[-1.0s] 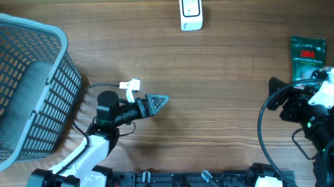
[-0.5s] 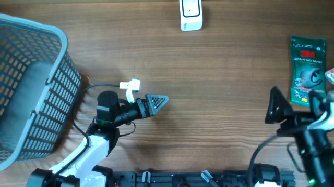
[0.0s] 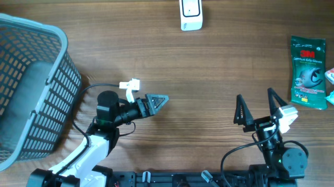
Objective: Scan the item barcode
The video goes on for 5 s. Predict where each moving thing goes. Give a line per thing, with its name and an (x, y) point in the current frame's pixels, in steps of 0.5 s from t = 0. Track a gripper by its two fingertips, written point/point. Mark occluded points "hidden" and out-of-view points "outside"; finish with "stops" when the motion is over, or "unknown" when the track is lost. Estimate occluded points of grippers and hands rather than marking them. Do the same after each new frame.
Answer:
robot's left gripper: (158, 101)/(168, 98) (158, 101)/(168, 98) (158, 101)/(168, 98) (157, 103)/(167, 99) (123, 95)/(143, 96) (98, 101)/(122, 100) (86, 101)/(113, 98) stops
robot's right gripper: (239, 95)/(268, 88) (233, 99)/(259, 95) (230, 101)/(255, 97) (230, 101)/(255, 97) (230, 101)/(256, 97) (230, 101)/(256, 97) (230, 101)/(256, 97) (230, 101)/(256, 97) (230, 101)/(256, 97) (231, 101)/(257, 96) (232, 100)/(260, 96)

